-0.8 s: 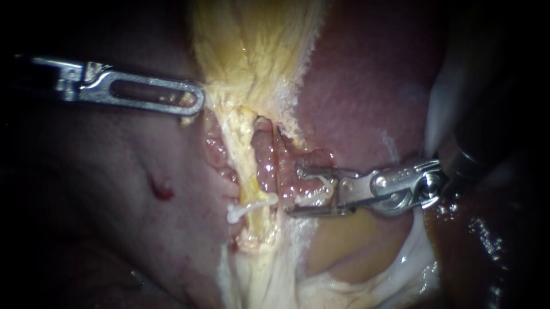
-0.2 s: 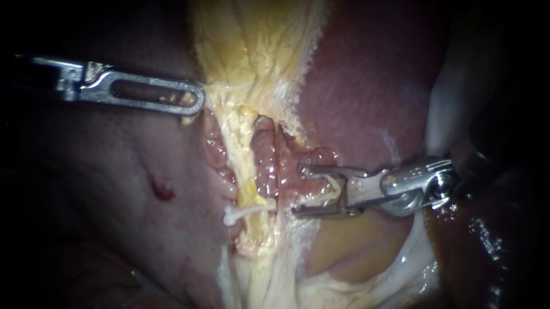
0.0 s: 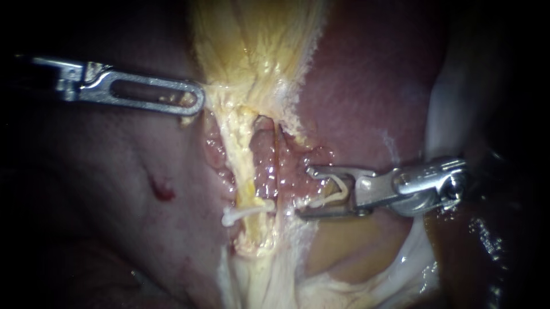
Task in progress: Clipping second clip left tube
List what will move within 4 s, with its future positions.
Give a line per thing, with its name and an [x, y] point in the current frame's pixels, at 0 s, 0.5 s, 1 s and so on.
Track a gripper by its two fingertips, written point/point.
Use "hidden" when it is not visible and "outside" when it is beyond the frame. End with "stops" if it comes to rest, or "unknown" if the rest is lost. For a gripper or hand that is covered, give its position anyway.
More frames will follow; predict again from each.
open white surgical clip: [328, 189] [322, 200] [299, 197] [288, 195] [280, 199] [259, 210] [238, 219] [235, 235] [239, 241]
closed white surgical clip: [247, 213] [247, 213] [247, 214] [247, 214] [247, 215] [242, 220] [235, 225] [231, 237] [232, 242]
yellowish tube (cystic duct): [245, 179] [245, 179] [245, 180] [245, 181] [245, 181] [241, 183] [235, 184] [232, 191] [233, 194]
right gripper: [308, 170]/[296, 214] [297, 179]/[287, 227] [274, 177]/[264, 225] [264, 174]/[256, 221] [256, 181]/[250, 226] [230, 193]/[232, 237] [206, 202]/[213, 246] [201, 217]/[211, 264] [203, 225]/[213, 271]

